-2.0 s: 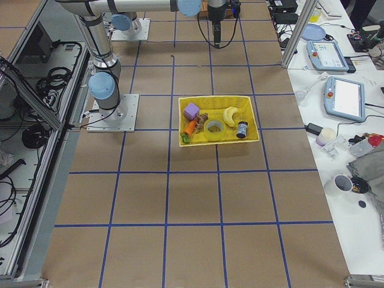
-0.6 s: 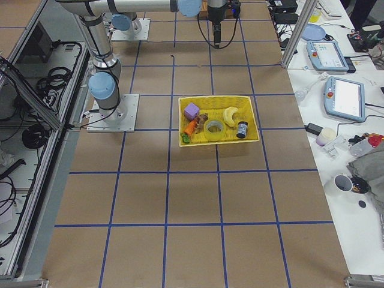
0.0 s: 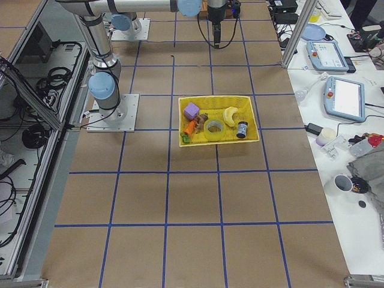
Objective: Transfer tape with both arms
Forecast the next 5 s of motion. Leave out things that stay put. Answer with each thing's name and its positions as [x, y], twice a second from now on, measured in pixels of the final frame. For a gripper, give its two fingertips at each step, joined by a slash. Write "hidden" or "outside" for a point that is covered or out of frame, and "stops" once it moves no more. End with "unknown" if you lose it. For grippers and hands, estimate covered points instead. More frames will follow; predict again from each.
yellow tape roll: [214, 130] [214, 130] [214, 130] [214, 130] [214, 130] [216, 128] [220, 126] [222, 113] [222, 91] [222, 69] [220, 62]
left gripper: [217, 48]/[217, 46] [221, 62]/[222, 59] [225, 76]/[226, 72] [223, 95]/[225, 91] [220, 117]/[222, 113] [219, 127]/[221, 123] [219, 124]/[222, 121] [220, 111]/[222, 109] [220, 88]/[222, 86] [220, 65]/[222, 63] [222, 55]/[223, 53]

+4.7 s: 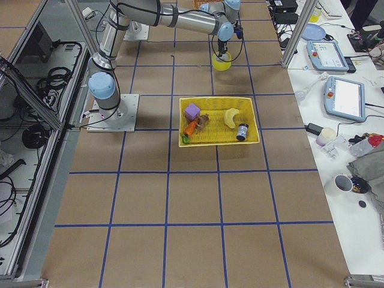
yellow tape roll: [221, 62] [219, 62] [217, 62] [215, 62] [215, 62] [215, 62] [215, 62] [216, 62] [216, 62] [217, 57] [219, 37]
left gripper: [220, 57]/[222, 55] [222, 55]/[224, 52] [224, 52]/[226, 49] [223, 50]/[225, 47] [219, 49]/[219, 46] [217, 50]/[217, 47] stops
right gripper: outside outside outside outside outside outside [219, 49]/[220, 46] [218, 53]/[219, 50] [216, 56]/[217, 54] [216, 54]/[217, 52] [218, 35]/[219, 33]

